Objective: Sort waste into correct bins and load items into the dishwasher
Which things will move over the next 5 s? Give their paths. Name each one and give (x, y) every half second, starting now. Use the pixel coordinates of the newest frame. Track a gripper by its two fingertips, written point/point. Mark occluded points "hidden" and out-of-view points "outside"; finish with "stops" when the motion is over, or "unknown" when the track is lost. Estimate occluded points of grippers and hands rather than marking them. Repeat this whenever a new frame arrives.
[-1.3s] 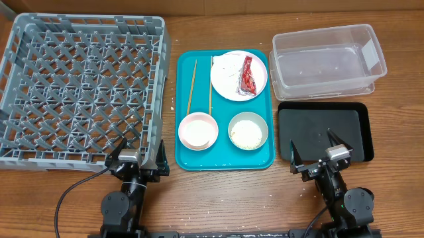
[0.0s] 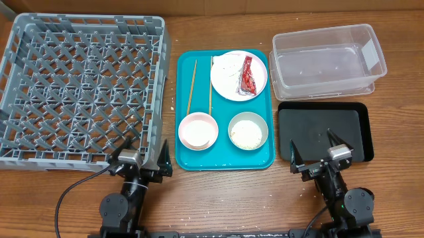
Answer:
crumpled white napkin: (225, 64) (225, 64) (225, 64) (225, 64) (224, 64) (230, 62) (268, 52) (293, 59) (299, 66) stops
small white napkin: (231, 75) (231, 75) (231, 75) (231, 75) hidden hidden (231, 75) (231, 75) hidden hidden (231, 49)
robot's left gripper: (131, 137)/(165, 140) (126, 127)/(162, 130) (139, 97)/(174, 91) (166, 91)/(196, 95) (126, 118)/(168, 129) (126, 124)/(168, 133) stops
robot's right gripper: (292, 140)/(327, 130) (299, 132)/(335, 121) (273, 78)/(306, 72) (225, 71)/(251, 68) (220, 77)/(237, 75) (229, 76)/(229, 76) (273, 47)/(273, 47) (288, 50)/(310, 55) (210, 67)/(234, 59) (228, 73)/(246, 66) (237, 56)/(237, 56)

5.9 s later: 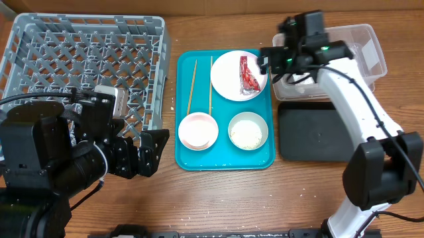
red wrapper: (248, 77) (248, 77) hidden (248, 77) (266, 73) (303, 70) hidden (301, 67) stops
grey bowl: (248, 131) (248, 131) (248, 131) (248, 131) (248, 131) (248, 131) (248, 131) (248, 131) (251, 131) (253, 130) (255, 118)
white rice: (246, 134) (246, 134) (246, 134) (246, 134) (246, 134) (246, 134) (246, 134) (246, 134) (250, 135) (252, 134) (254, 122)
robot's right gripper: (254, 64)/(283, 62) (237, 75)/(251, 71) (240, 85)/(249, 82) (245, 87)/(245, 87) (252, 61)/(252, 61) (291, 65)/(307, 68) (255, 81)/(274, 80) (230, 120)/(241, 118) (231, 134)/(235, 133) (238, 132)/(239, 132) (232, 118)/(233, 118)

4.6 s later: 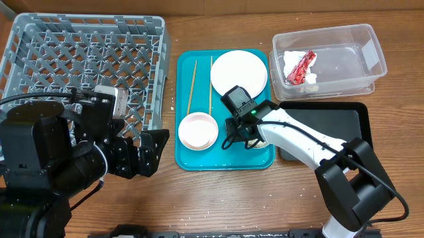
grey bowl: (253, 130) (255, 115) (291, 122) (300, 120) (309, 118) (304, 118) (270, 104) (257, 119) (252, 124) stops
white rice: (252, 134) (254, 119) (299, 128) (306, 133) (313, 138) stops
robot's right gripper: (239, 132)/(239, 132) (241, 108)/(241, 108) (284, 109)/(284, 109) (314, 105)/(314, 105) (313, 108)/(313, 108) (307, 108)/(307, 108) (259, 107)/(260, 107) (234, 129)/(246, 124) (207, 130)/(223, 121) (194, 108)/(221, 94) (235, 109)/(273, 91)

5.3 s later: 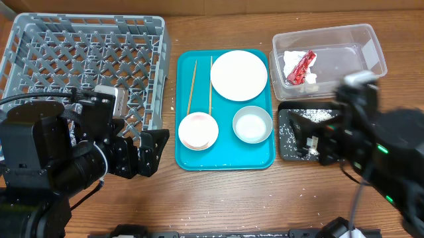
white cup: (197, 132) (197, 132) (197, 132) (197, 132) (200, 134) (205, 137) (222, 106) (225, 99) (220, 106) (224, 101) (225, 102)
robot's left gripper: (125, 124)/(167, 133) (125, 124)/(167, 133) (125, 124)/(167, 133) (126, 124)/(168, 133) (124, 107)/(167, 117) (120, 110)/(163, 116) (182, 92)/(201, 91) (211, 91)/(210, 94) (225, 103)/(222, 105) (225, 104)/(222, 106) (222, 102)/(219, 103)
robot's right gripper: (289, 114)/(334, 100) (332, 104)/(383, 102) (309, 97)/(354, 90) (211, 114)/(241, 110) (210, 131)/(226, 128) (218, 137)/(218, 137) (243, 92)/(243, 92) (237, 99)/(237, 99) (234, 98)/(234, 98) (241, 94)/(241, 94) (241, 96)/(241, 96)

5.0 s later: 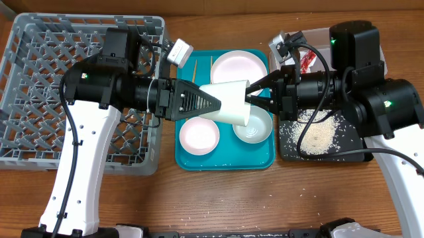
white cup: (225, 102) (190, 106) (103, 117) (111, 124) (120, 131) (128, 139) (131, 147) (125, 149) stops
robot's left gripper: (222, 101)/(219, 103) (203, 108)/(211, 107) (91, 129)/(109, 115) (103, 148)/(119, 133) (118, 152)/(136, 139) (119, 146)/(136, 133) (125, 161)/(146, 144) (106, 124)/(138, 104) (93, 104)/(138, 107) (90, 105)/(136, 109) (91, 101)/(136, 104)
robot's right gripper: (241, 96)/(241, 96) (257, 91)/(270, 74) (269, 112)/(289, 105) (270, 111)/(292, 106) (270, 112)/(293, 108) (270, 113)/(293, 108) (270, 113)/(293, 109) (269, 110)/(292, 106) (269, 103)/(293, 100) (234, 117)/(265, 112) (225, 122)/(256, 115)

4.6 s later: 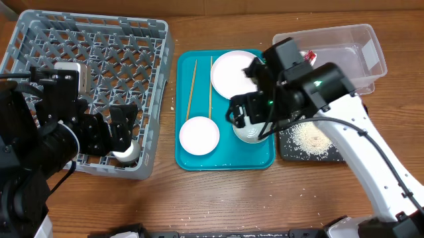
robot's left gripper: (90, 105)/(136, 108) (92, 101)/(136, 103) (94, 97)/(137, 97) (96, 93)/(138, 93) (99, 90)/(139, 89) stops
robot's right gripper: (228, 119)/(259, 113) (225, 123)/(256, 116) (226, 123)/(258, 116) (226, 123)/(258, 116) (226, 123)/(258, 116) (226, 123)/(258, 116) (226, 123)/(258, 116) (226, 123)/(258, 116) (226, 123)/(258, 116) (231, 121)/(264, 113) (239, 104)/(273, 93)

